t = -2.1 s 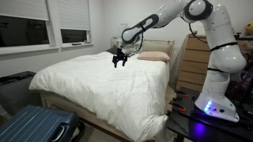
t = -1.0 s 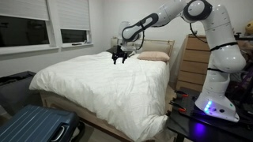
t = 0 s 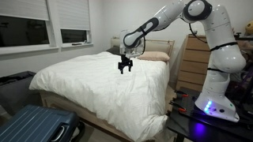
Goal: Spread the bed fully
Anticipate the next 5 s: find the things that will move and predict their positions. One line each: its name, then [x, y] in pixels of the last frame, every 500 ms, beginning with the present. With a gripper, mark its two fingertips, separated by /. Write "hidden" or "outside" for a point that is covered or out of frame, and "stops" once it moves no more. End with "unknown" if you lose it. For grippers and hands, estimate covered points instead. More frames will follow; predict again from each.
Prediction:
gripper: [129, 72]/[122, 74] [136, 76]/[130, 79] [142, 77]/[137, 80] [148, 81]/[144, 84] [151, 87]/[147, 90] [151, 93]/[147, 97] [153, 98]/[149, 103] [152, 101]/[148, 106] [150, 104]/[146, 108] [150, 106]/[148, 108] [152, 108]/[152, 109]

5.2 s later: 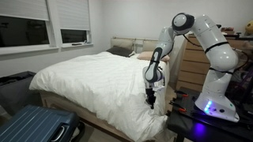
gripper: [152, 109]/[152, 109] [157, 112]/[157, 112] [161, 118]/[161, 118] [161, 119]/[161, 119] [161, 120]/[161, 120] [161, 122]/[161, 122] [167, 129]/[167, 130] [151, 131]/[152, 136] [133, 116]/[133, 121] [124, 104]/[124, 109] [119, 94]/[118, 99]

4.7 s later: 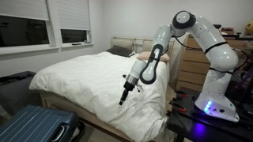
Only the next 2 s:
gripper: [122, 100]/[121, 104] [118, 90]/[116, 94] [115, 77]/[113, 81] [114, 64]/[111, 67] [115, 64]/[111, 67]

